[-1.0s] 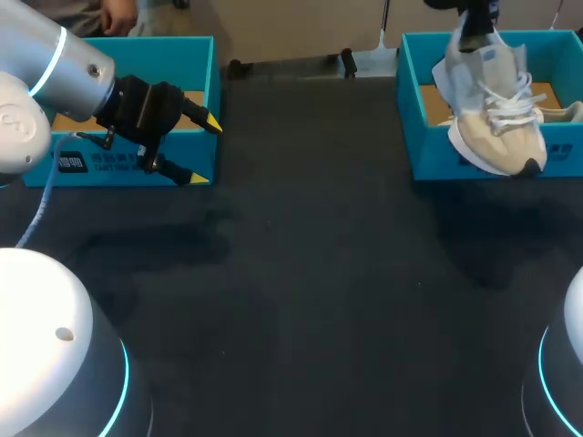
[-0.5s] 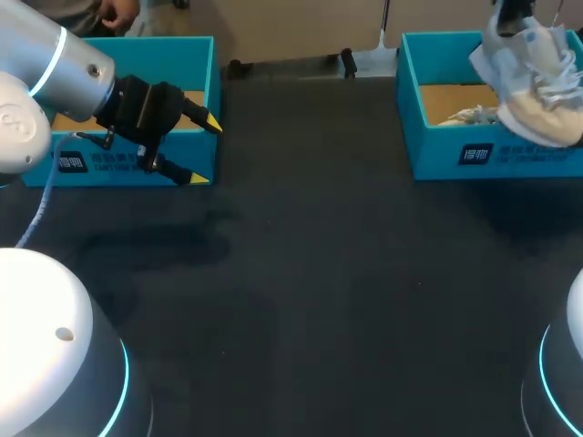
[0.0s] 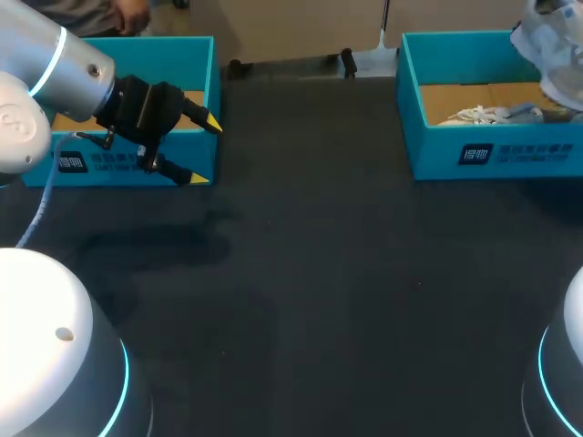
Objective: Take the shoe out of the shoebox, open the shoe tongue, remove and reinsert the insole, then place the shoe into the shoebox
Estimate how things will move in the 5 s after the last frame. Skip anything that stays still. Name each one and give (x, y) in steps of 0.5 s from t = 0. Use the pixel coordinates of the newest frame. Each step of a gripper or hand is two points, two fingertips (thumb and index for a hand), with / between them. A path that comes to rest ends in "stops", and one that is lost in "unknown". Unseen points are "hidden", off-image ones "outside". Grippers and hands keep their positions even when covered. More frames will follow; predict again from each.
white and beige sneaker: (565, 51) (574, 43) (571, 39) (565, 40) (551, 42) (539, 39) (534, 36) (525, 33) (513, 32) (511, 34) (507, 40)
human hand: (118, 30)/(126, 36) (160, 30)/(166, 36) (217, 34)/(221, 42) (226, 28)/(231, 36) (222, 34)/(227, 41) (221, 30)/(227, 38) (225, 23)/(231, 31) (225, 27)/(231, 35) (221, 31)/(225, 39) (231, 28)/(235, 35) (224, 31)/(229, 39)
robot's right gripper: (540, 4)/outside outside outside outside outside outside outside outside outside outside (581, 24)/outside

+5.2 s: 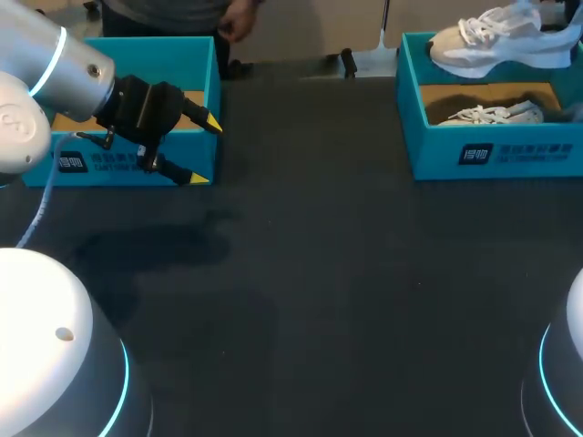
white and beige sneaker: (506, 43) (505, 49) (507, 57) (501, 70) (496, 81) (492, 85) stops
human hand: (221, 32)/(227, 40) (225, 27)/(230, 36) (225, 17)/(230, 27) (220, 30)/(226, 37) (230, 17)/(236, 24) (223, 6)/(230, 12) (206, 11)/(212, 15) (179, 10)/(185, 14) (174, 8)/(181, 11) (169, 5)/(177, 9) outside
robot's right gripper: (580, 31)/outside (579, 38)/outside (578, 46)/outside (570, 59)/(576, 57) (564, 72)/(569, 71) (556, 81)/(561, 79) (540, 85)/(568, 78) (530, 73)/(571, 62) (542, 65)/outside (541, 61)/outside (544, 63)/outside

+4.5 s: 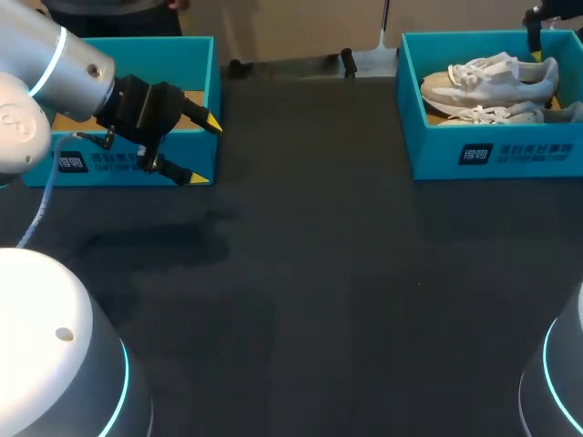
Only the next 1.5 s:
robot's left gripper: (217, 135)/(206, 179) (216, 133)/(205, 178) (200, 113)/(208, 152) (184, 111)/(212, 138)
robot's right gripper: (541, 61)/outside (544, 63)/outside (537, 69)/(581, 55) (528, 81)/(573, 69)

